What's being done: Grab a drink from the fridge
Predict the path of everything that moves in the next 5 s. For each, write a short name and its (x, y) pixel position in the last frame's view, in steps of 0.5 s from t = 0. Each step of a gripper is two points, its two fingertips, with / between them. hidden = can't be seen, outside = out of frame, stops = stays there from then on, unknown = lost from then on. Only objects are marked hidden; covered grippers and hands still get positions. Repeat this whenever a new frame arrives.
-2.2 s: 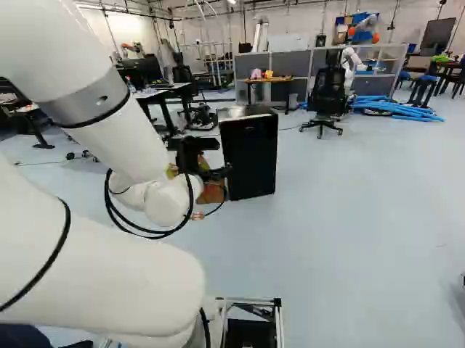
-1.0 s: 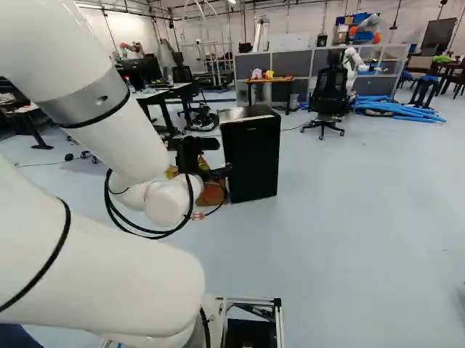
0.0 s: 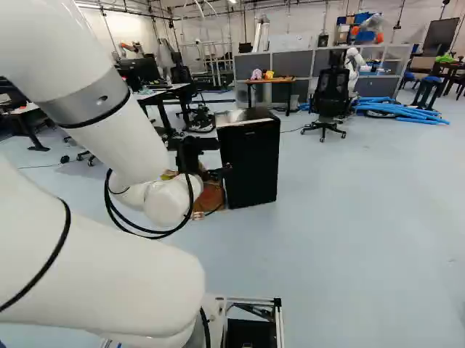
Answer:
black mini fridge door: (249, 165) (252, 170) (258, 173) (263, 177) (268, 181) (272, 186) (277, 192) (279, 195) (279, 199) (275, 199) (271, 199)

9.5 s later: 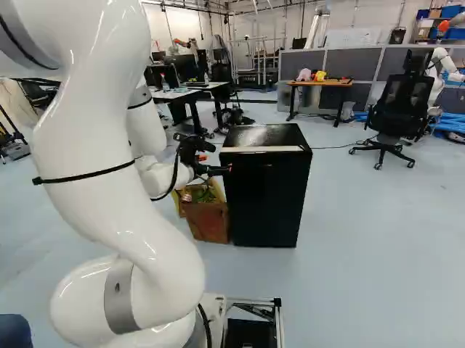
black gripper with orange fingertips: (206, 157)/(232, 166) (207, 158)/(232, 166) (208, 157)/(232, 165) (211, 156)/(233, 165) (214, 155)/(234, 166) (215, 154)/(235, 165) (215, 154)/(235, 165) (217, 154)/(236, 166) (219, 154)/(237, 167) (221, 153)/(238, 167) (222, 154)/(240, 168)

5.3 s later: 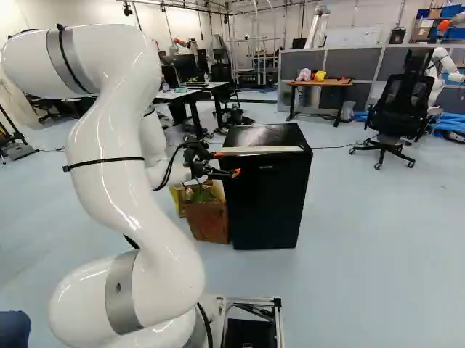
black mini fridge door: (265, 201) (264, 203) (264, 204) (265, 206) (265, 209) (266, 212) (269, 215) (272, 219) (276, 222) (283, 225) (289, 228)
black gripper with orange fingertips: (224, 154)/(240, 170) (225, 157)/(241, 173) (224, 160)/(240, 177) (223, 163)/(240, 181) (225, 168)/(241, 186) (226, 172)/(242, 192) (230, 178)/(245, 200) (237, 183)/(252, 209) (247, 190)/(259, 219) (260, 198)/(266, 231) (275, 201)/(275, 237)

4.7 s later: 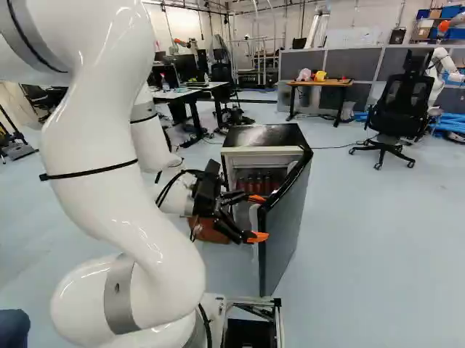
black mini fridge door: (286, 227) (292, 229) (298, 232) (307, 234) (317, 235) (325, 235) (329, 234) (333, 233) (336, 233) (339, 232) (341, 231)
black gripper with orange fingertips: (266, 201)/(269, 236) (282, 202)/(278, 237) (297, 202)/(288, 239) (313, 203)/(299, 239) (327, 204)/(309, 239) (335, 204)/(315, 238) (342, 202)/(320, 235) (348, 200)/(325, 233) (348, 195)/(327, 227) (348, 189)/(327, 220) (349, 188)/(328, 219)

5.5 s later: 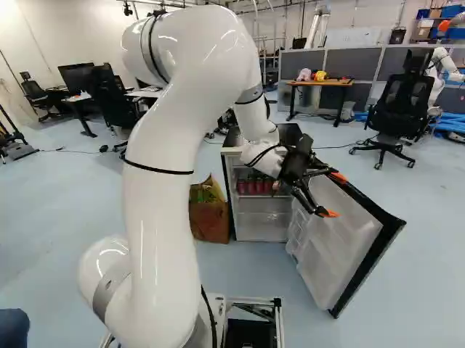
black gripper with orange fingertips: (347, 181)/(339, 215) (338, 174)/(341, 206) (329, 167)/(344, 197) (313, 168)/(334, 194) (294, 172)/(320, 191) (276, 175)/(306, 189) (260, 177)/(291, 188) (248, 183)/(278, 190) (240, 189)/(269, 194) (238, 193)/(266, 197) (239, 197)/(266, 200)

